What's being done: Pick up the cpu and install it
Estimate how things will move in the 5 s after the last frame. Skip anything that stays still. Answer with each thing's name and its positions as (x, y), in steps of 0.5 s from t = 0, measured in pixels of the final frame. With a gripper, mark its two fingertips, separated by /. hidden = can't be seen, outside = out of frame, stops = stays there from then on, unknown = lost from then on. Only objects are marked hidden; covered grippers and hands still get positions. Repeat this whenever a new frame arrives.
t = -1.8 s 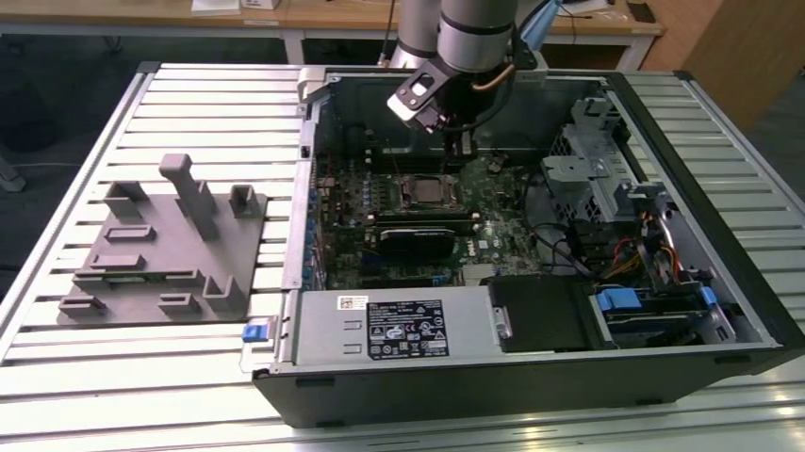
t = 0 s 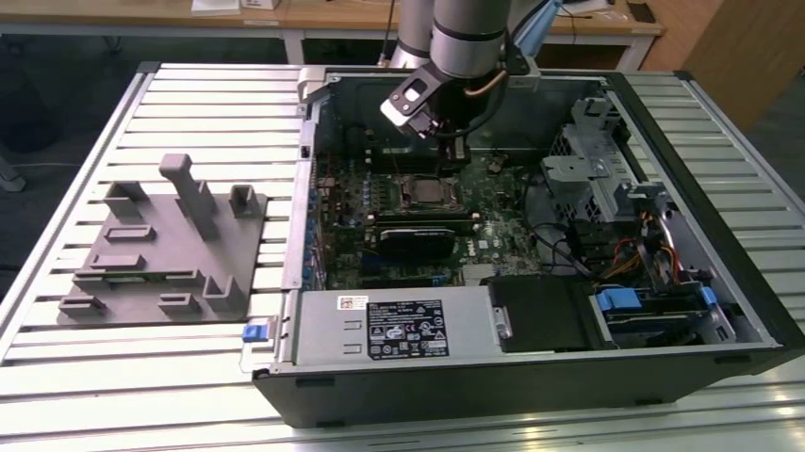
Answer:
gripper: (443, 180)/(443, 180) (443, 182)/(442, 182) (439, 182)/(439, 182) (437, 183)/(437, 183) (434, 184)/(434, 183) (433, 184)/(433, 184) (431, 185)/(431, 185) (429, 186)/(429, 186) (426, 187)/(426, 186) stops

